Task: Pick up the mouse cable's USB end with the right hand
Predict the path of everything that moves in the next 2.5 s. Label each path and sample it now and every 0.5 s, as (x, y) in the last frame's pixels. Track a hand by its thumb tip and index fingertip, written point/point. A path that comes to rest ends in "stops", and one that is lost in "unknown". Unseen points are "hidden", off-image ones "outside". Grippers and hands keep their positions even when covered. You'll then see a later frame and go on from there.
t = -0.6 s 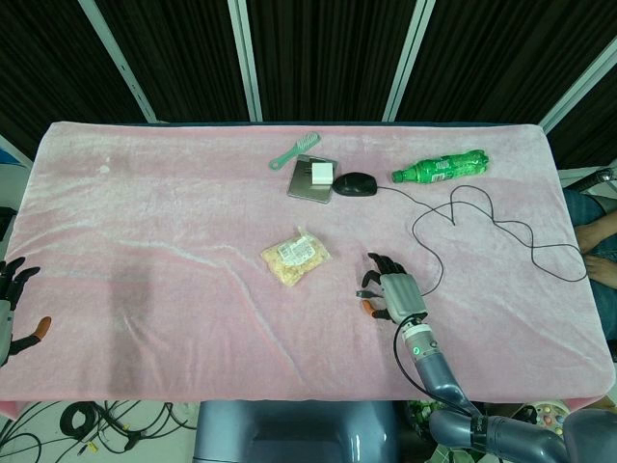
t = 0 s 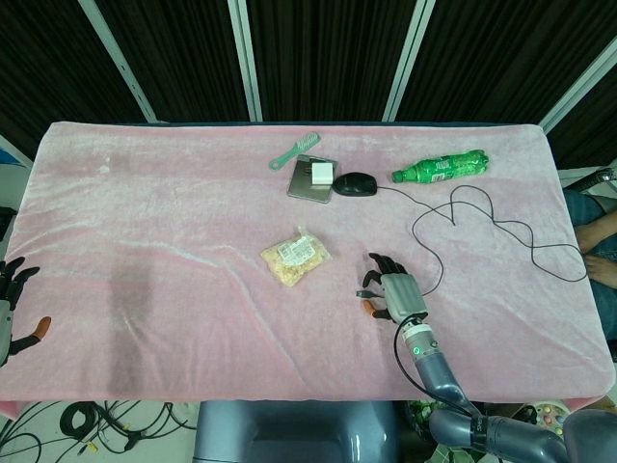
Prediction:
black USB plug of the mouse cable: (365, 294) (365, 294) (366, 294) (366, 295) (364, 290) (361, 280)
right robot hand: (365, 301)/(364, 287) (366, 301)/(365, 287) (367, 302)/(367, 292) (366, 300)/(367, 293) (365, 296)/(366, 288) (362, 286)/(361, 277)

